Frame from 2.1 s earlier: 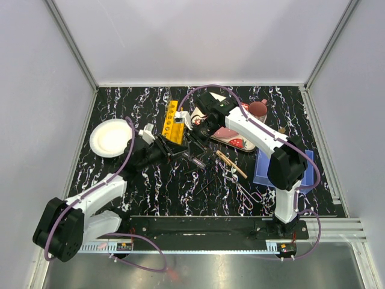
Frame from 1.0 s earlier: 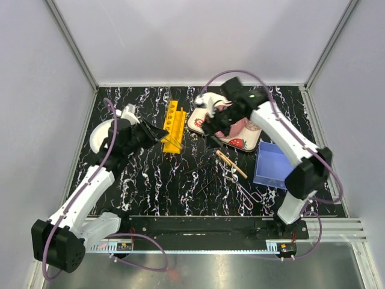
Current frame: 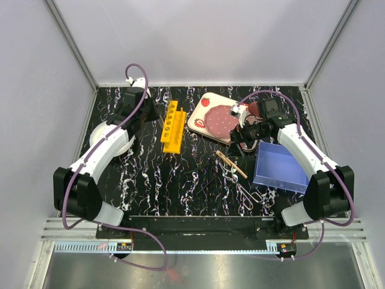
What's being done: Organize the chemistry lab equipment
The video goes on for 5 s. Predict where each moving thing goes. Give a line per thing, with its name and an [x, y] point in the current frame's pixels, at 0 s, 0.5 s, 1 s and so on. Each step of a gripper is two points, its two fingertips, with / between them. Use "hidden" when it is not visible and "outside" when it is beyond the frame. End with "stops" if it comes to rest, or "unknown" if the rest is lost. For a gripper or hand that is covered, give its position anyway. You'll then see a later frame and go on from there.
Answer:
clear glass test tube: [159, 119] [163, 116] [166, 113] [168, 111] hidden hidden hidden [168, 105] stops
robot's left gripper: [156, 112]/[159, 111] [160, 112]/[164, 112] [165, 113]/[168, 113] [164, 113]/[168, 113] [165, 117]/[168, 117] [165, 122]/[169, 122] [163, 124]/[170, 123] [149, 116]/[168, 114] [123, 121]/[145, 118] [121, 140]/[143, 141] [121, 140]/[143, 141]
robot's right gripper: [226, 155]/[233, 143] [226, 155]/[233, 143] [226, 155]/[233, 143] [226, 155]/[233, 143] [226, 155]/[233, 143] [226, 155]/[233, 143] [226, 155]/[233, 143] [228, 156]/[234, 143] [231, 177]/[225, 157] [210, 174]/[204, 156] [208, 168]/[207, 165]

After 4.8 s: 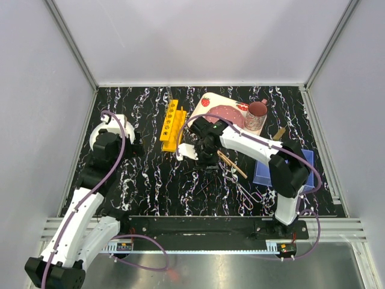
black wire tripod stand: [202, 176] [201, 170] [226, 149] [260, 142] [267, 146] [271, 147] [284, 164] [290, 165] [295, 166] stops
robot's right gripper: [208, 171]/[206, 161] [207, 165]/[207, 165] [238, 139]/[238, 139] [265, 143]/[265, 143] [272, 145]/[272, 145] [279, 146]/[279, 146] [294, 163]/[294, 163] [296, 166]/[298, 165] [289, 151]/[298, 140] [239, 162]/[244, 150] [236, 169]/[242, 161]

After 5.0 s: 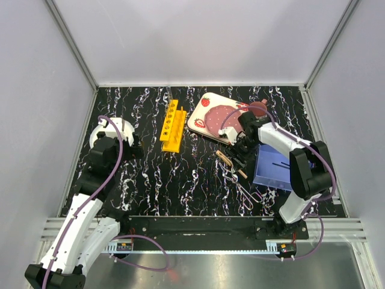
wooden test tube clamp: [231, 164] [231, 164] [229, 164] [231, 158] [251, 155] [269, 159] [272, 164] [276, 171] [279, 179] stops
robot's left gripper: [120, 141]/[142, 142] [120, 141]/[142, 142] [120, 141]/[142, 142] [120, 141]/[142, 142] [122, 142]/[144, 142] [123, 141]/[145, 142] [124, 141]/[145, 143] [124, 141]/[145, 143] [124, 141]/[146, 143] [126, 142]/[148, 143] [150, 148]/[166, 149]
robot's right gripper: [236, 170]/[242, 161] [237, 172]/[240, 168] [238, 169]/[238, 169] [238, 162]/[238, 162] [258, 157]/[258, 157] [278, 166]/[278, 166] [282, 175]/[282, 175] [285, 174]/[285, 174] [288, 177]/[289, 176] [276, 169]/[283, 162] [259, 157]/[268, 147]

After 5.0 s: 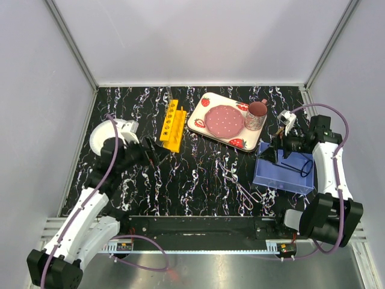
metal crucible tongs: [241, 187] [241, 187] [241, 187] [241, 187] [241, 187] [241, 187] [239, 187] [224, 188] [222, 176] [219, 171] [228, 160]
robot's left gripper: [156, 151]/[170, 151] [184, 163]/[196, 159] [203, 158]/[216, 152] [216, 163]/[226, 157] [220, 165]/[225, 162] [221, 165]/[223, 164] [220, 163]/[220, 163] [205, 163]/[205, 163] [197, 152]/[197, 152] [190, 151]/[190, 151] [179, 149]/[192, 146]
robot's right gripper: [258, 155]/[268, 146] [259, 153]/[270, 144] [259, 153]/[271, 144] [259, 154]/[271, 145] [259, 154]/[271, 145] [259, 154]/[271, 145] [259, 156]/[270, 146] [256, 162]/[262, 154] [228, 177]/[230, 167] [221, 175]/[222, 175] [229, 168]/[229, 168]

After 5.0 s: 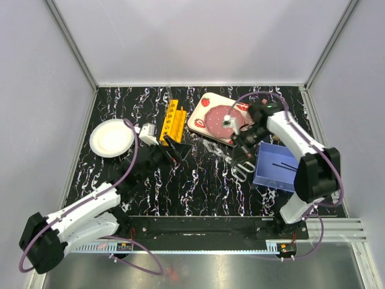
metal crucible tongs: [229, 160] [288, 154] [290, 165] [286, 172] stops
tan bristle test tube brush: [283, 129] [283, 129] [283, 129] [283, 129] [283, 129] [283, 129] [283, 129] [285, 128] [286, 135] [287, 146] [283, 171]
robot's left gripper: [177, 147]/[191, 145] [146, 138]/[167, 143] [143, 148]/[163, 155] [142, 148]/[163, 155] [142, 148]/[162, 155] [142, 148]/[162, 155] [142, 148]/[162, 155] [142, 149]/[162, 156] [139, 147]/[160, 154] stops
robot's right gripper: [232, 165]/[232, 165] [290, 157]/[290, 157] [301, 171]/[301, 171] [299, 169]/[301, 165] [292, 136]/[298, 131] [282, 126]/[291, 130] [283, 126]/[292, 132] [287, 127]/[287, 127] [304, 96]/[304, 96] [281, 145]/[281, 145] [278, 165]/[280, 164]

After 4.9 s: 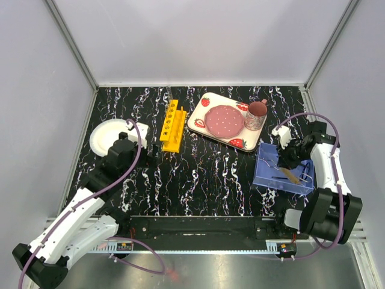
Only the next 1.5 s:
robot's left gripper: [137, 146]/[158, 153] [135, 146]/[156, 149] [111, 126]/[134, 126] [97, 128]/[123, 128]
robot's right gripper: [278, 165]/[279, 164] [278, 149]/[294, 136] [297, 118]/[322, 121] [310, 108]/[337, 114]

